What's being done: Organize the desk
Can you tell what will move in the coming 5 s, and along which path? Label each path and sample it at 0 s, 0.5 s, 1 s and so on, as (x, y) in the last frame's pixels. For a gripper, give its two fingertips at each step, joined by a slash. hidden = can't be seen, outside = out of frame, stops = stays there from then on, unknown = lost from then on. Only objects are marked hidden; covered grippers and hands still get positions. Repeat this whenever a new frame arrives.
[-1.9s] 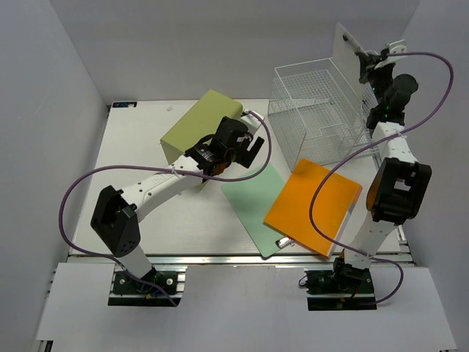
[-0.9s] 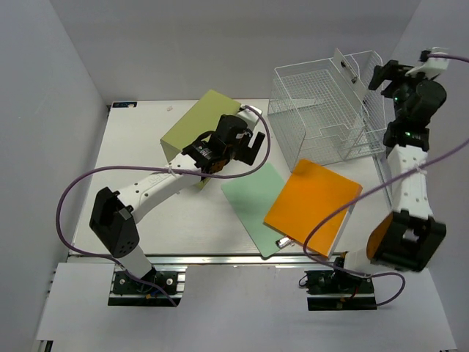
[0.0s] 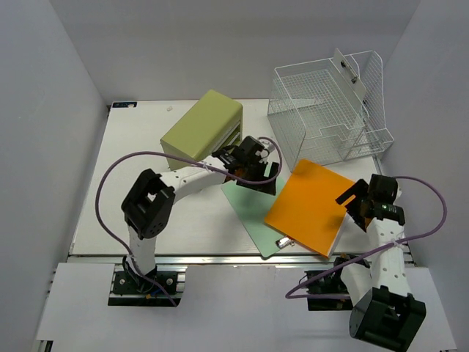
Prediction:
orange binder: (314, 207) (314, 207) (312, 205) (308, 199) (308, 188) (317, 191) (350, 170) (384, 119) (407, 61) (395, 51) (381, 52)
robot's left gripper: (255, 188)/(275, 194) (269, 202)/(283, 206) (275, 204)/(281, 206) (271, 200)/(274, 202) (272, 201)/(273, 201) (278, 204)/(279, 205) (277, 200)/(296, 209) (273, 152)/(295, 160) (241, 137)/(264, 141) (225, 123)/(248, 127) (226, 128)/(248, 130)
robot's right gripper: (338, 203)/(355, 221) (333, 213)/(349, 231) (331, 204)/(344, 220) (328, 205)/(335, 214) (327, 184)/(331, 189) (326, 192)/(328, 194) (351, 174)/(354, 176) (382, 136)/(387, 136) (413, 74)/(419, 74) (394, 62)/(399, 60) (385, 71)/(389, 70)

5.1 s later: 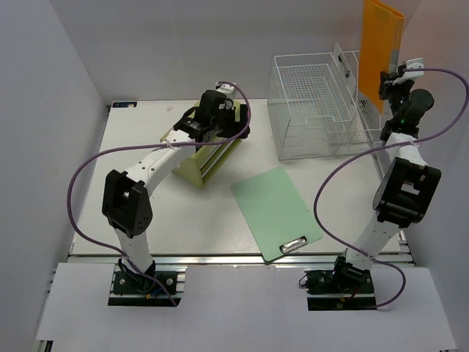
orange binder: (380, 53) (379, 53) (376, 63) (369, 81) (377, 75) (370, 85) (368, 89) stops
robot's left gripper: (226, 128)/(248, 130) (232, 129)/(253, 131) (232, 128)/(254, 130) (232, 129)/(254, 131) (233, 132)/(255, 133) (236, 137)/(257, 138) (237, 136)/(258, 138) (236, 136)/(257, 138) (238, 174)/(258, 184) (244, 177)/(259, 190) (247, 181)/(262, 194)
robot's right gripper: (384, 71)/(388, 70) (381, 71)/(385, 70) (371, 84)/(383, 83) (371, 86)/(381, 86) (376, 80)/(379, 80) (363, 101)/(369, 100) (369, 88)/(390, 87) (384, 74)/(412, 76) (369, 120)/(392, 132) (311, 201)/(331, 213) (290, 235)/(312, 243)

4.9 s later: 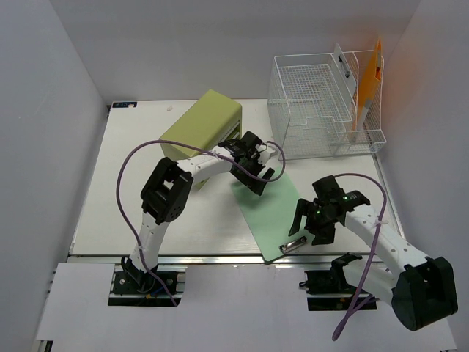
green clipboard: (276, 213) (276, 210) (275, 204) (273, 200) (273, 199) (272, 199) (272, 192) (272, 187) (269, 183) (278, 179) (292, 164)
robot's left gripper: (246, 182)/(261, 194) (247, 181)/(263, 192) (244, 185)/(259, 193) (236, 198)/(254, 205) (233, 174)/(253, 180) (228, 183)/(246, 188) (232, 182)/(247, 186) (232, 179)/(246, 183) (231, 178)/(245, 182) (237, 179)/(251, 183) (244, 180)/(262, 185)
robot's right gripper: (290, 234)/(311, 243) (287, 239)/(308, 249) (294, 212)/(312, 224) (304, 193)/(322, 205) (302, 202)/(319, 212) (306, 204)/(312, 208) (312, 199)/(313, 200) (302, 184)/(310, 188) (298, 176)/(303, 179) (292, 187)/(294, 189) (308, 173)/(309, 173)

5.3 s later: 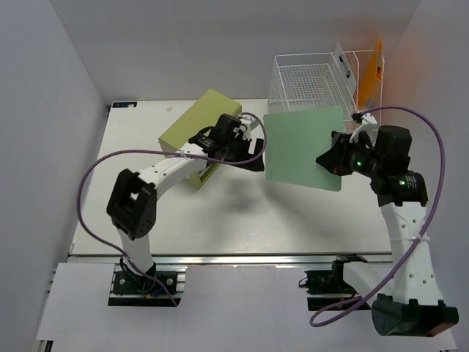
white clipboard: (344, 80) (344, 80) (344, 80) (351, 81) (356, 83) stops
green clipboard: (304, 148) (320, 104) (350, 105) (342, 109) (339, 114) (335, 116) (327, 114) (324, 106) (321, 98) (319, 89) (317, 89)
robot's left gripper: (244, 164)/(264, 169) (214, 136)/(239, 139) (208, 138)/(234, 139) (212, 143)/(237, 144) (215, 143)/(239, 144) (214, 145)/(238, 146) (214, 148)/(237, 149) (214, 150)/(238, 151) (215, 148)/(239, 148) stops
robot's right gripper: (316, 159)/(318, 158) (328, 120)/(330, 120) (345, 117)/(346, 118) (335, 126)/(336, 128) (344, 121)/(344, 122) (329, 136)/(329, 138) (322, 135)/(321, 136) (320, 123)/(320, 125) (316, 109)/(316, 110) (313, 102)/(312, 104) (310, 108)/(309, 110)

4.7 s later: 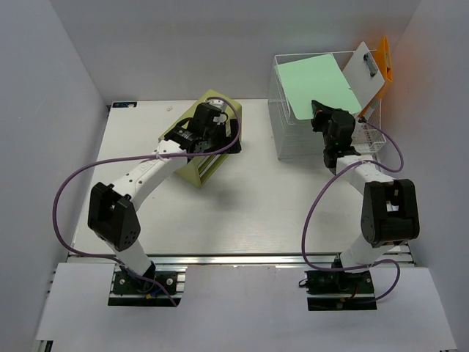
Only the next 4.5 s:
green clipboard: (318, 87) (317, 90) (316, 94) stops
robot's left gripper: (217, 149)/(240, 148) (219, 150)/(241, 149) (221, 149)/(243, 149) (225, 148)/(246, 149) (224, 148)/(246, 148) (224, 148)/(246, 149) (224, 149)/(246, 150) (224, 149)/(245, 149) (222, 147)/(244, 148) (200, 136)/(225, 133)
robot's right gripper: (312, 102)/(312, 104) (308, 109)/(307, 113) (316, 108)/(313, 129) (326, 120)/(327, 134) (330, 130)/(330, 130) (347, 125)/(348, 127) (354, 94)/(354, 94) (334, 110)/(334, 110) (337, 88)/(339, 90) (339, 134)/(362, 146)

